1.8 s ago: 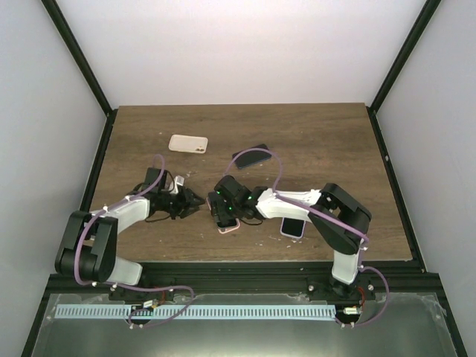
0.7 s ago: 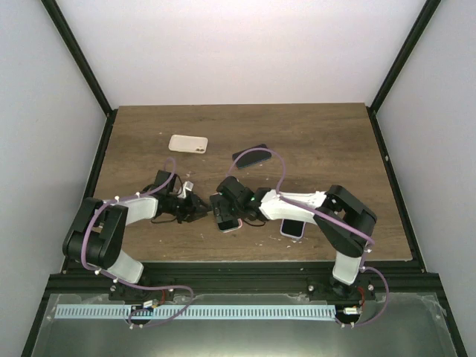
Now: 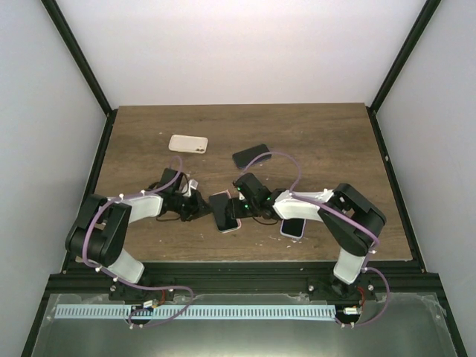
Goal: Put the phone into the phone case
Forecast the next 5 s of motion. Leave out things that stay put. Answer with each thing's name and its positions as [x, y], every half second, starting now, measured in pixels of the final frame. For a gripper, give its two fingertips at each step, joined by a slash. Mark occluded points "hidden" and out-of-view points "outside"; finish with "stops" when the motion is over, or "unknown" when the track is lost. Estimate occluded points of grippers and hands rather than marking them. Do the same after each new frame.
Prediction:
robot's left gripper: [212, 210]/[213, 209] [208, 211]/[212, 208] [212, 225]/[214, 224] [216, 218]/[216, 218] [211, 215]/[215, 212] [213, 214]/[213, 214] [213, 214]/[214, 214] [209, 217]/[213, 214] [208, 217]/[211, 215] [206, 217]/[214, 210] [207, 199]/[212, 192]
robot's right gripper: [226, 211]/[235, 210] [228, 213]/[238, 213] [229, 218]/[237, 218] [228, 219]/[235, 219] [229, 216]/[236, 217] [226, 214]/[234, 215] [226, 212]/[232, 213] [223, 212]/[229, 214] [219, 212]/[222, 213] [221, 214]/[223, 215] [225, 205]/[226, 206]

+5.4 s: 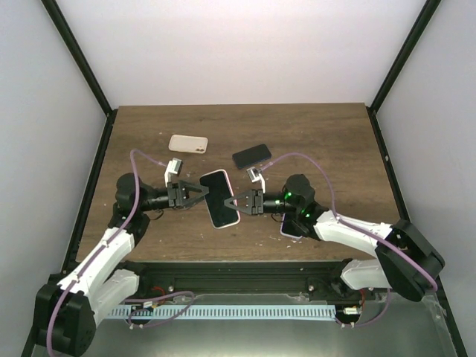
pink phone case: [220, 199] [223, 200] [225, 202] [225, 202] [225, 199] [226, 195] [228, 184] stops
black phone: [219, 199] [222, 200] [225, 202] [225, 202] [225, 199] [226, 195] [228, 184] stops
robot's left gripper: [210, 193]/[209, 190] [212, 190]/[208, 188] [212, 185]/[209, 184] [213, 184]/[212, 183] [213, 188]/[213, 188] [213, 192]/[215, 189] [216, 205]/[218, 201] [217, 204]/[217, 203] [217, 201]/[219, 198] [220, 194]/[220, 194] [221, 190]/[221, 190]
robot's right gripper: [225, 202]/[226, 202] [229, 203]/[229, 203] [231, 204]/[231, 205] [231, 206]/[230, 206] [230, 202]/[229, 203] [230, 200]/[230, 200] [231, 185]/[231, 185] [230, 186]/[230, 187] [229, 191]/[230, 192] [227, 194]/[228, 195] [230, 197]/[233, 200]

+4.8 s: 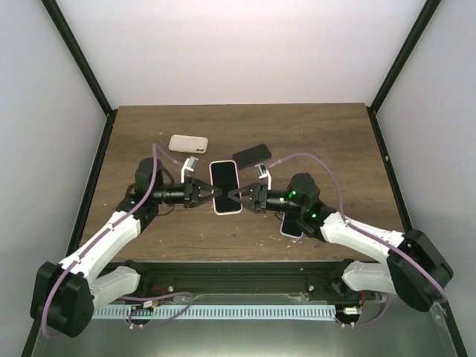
pink phone case: [225, 187] [225, 183] [226, 181] [228, 179] [230, 177] [261, 176] [288, 177] [292, 185] stops
black phone: [225, 187] [225, 183] [226, 181] [228, 179] [230, 177] [261, 176] [288, 177] [292, 185] stops
robot's left gripper: [220, 192]/[221, 191] [220, 188]/[221, 188] [220, 191]/[221, 189] [220, 203]/[222, 198] [222, 199]/[222, 198] [213, 195]/[225, 187] [187, 184]/[204, 172] [171, 158]/[182, 145] [155, 129]/[163, 119] [165, 137]/[172, 128] [168, 140]/[173, 132]
robot's right gripper: [229, 195]/[231, 198] [232, 201]/[233, 203] [234, 203]/[234, 203] [234, 195]/[235, 196] [235, 195]/[235, 196] [259, 191]/[260, 192] [289, 191]/[290, 192] [289, 190]/[298, 198] [291, 175]/[307, 188] [285, 160]/[301, 172] [296, 177]/[308, 184]

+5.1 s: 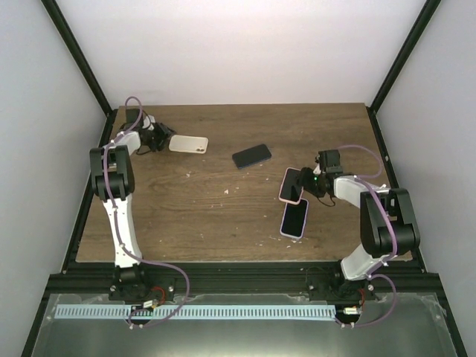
pink phone case: [292, 186] [284, 185] [277, 182] stops
black phone: [292, 186] [284, 185] [277, 182] stops
beige phone case: [188, 144] [191, 145] [201, 148] [202, 149] [202, 149] [202, 149] [203, 150] [203, 151] [203, 151] [203, 154] [204, 162]
dark blue phone: [251, 156] [251, 156] [251, 156] [251, 156] [251, 156] [251, 156] [251, 156] [245, 162] [240, 166] [241, 169] [244, 173]
robot's left gripper: [168, 140]/[173, 132] [170, 144]/[175, 137] [181, 154]/[186, 147] [186, 157]/[194, 149] [180, 142]/[191, 134] [182, 146]/[191, 139] [185, 150]/[193, 143] [187, 156]/[195, 149] [186, 154]/[194, 148] [190, 153]/[197, 149] [193, 155]/[195, 154]
robot's right gripper: [295, 179]/[306, 186] [284, 186]/[291, 191] [276, 186]/[283, 190] [276, 179]/[291, 188] [264, 147]/[284, 152] [249, 135]/[265, 138] [245, 137]/[260, 138] [247, 158]/[261, 158] [235, 173]/[252, 167] [230, 174]/[250, 164] [234, 173]/[250, 163]

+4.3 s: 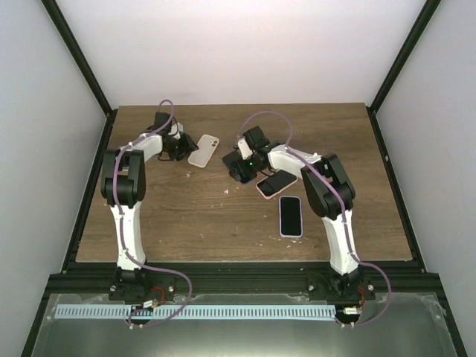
beige phone case: [203, 151] [204, 159] [205, 167] [210, 180] [223, 198] stops
dark blue phone: [239, 167] [243, 172] [246, 176] [250, 182] [253, 193] [248, 201] [225, 201] [221, 201] stops
robot's left gripper: [189, 153]/[197, 148] [191, 154]/[197, 151] [194, 164]/[194, 164] [198, 192]/[199, 192] [216, 212]/[220, 210] [195, 206]/[212, 191] [168, 196]/[184, 181] [171, 196]/[188, 184] [178, 198]/[191, 187] [186, 200]/[197, 190] [200, 202]/[209, 194]
robot's right gripper: [230, 175]/[250, 166] [232, 173]/[251, 163] [236, 174]/[252, 166] [240, 188]/[257, 182] [245, 195]/[263, 192] [241, 207]/[260, 204] [212, 201]/[231, 199] [210, 203]/[229, 201] [211, 201]/[230, 199] [210, 200]/[233, 198] [229, 196]/[242, 196]

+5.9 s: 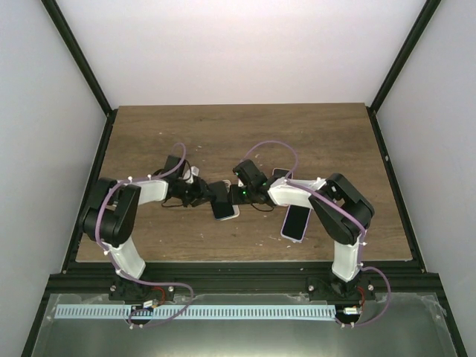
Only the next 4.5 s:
robot's left gripper: [210, 198]/[215, 193] [209, 197]/[213, 194] [210, 195]/[213, 193] [211, 194]/[214, 192] [206, 192]/[214, 187] [210, 187]/[213, 185] [213, 184]/[215, 183] [213, 185]/[216, 183] [212, 194]/[220, 190] [213, 205]/[217, 202]

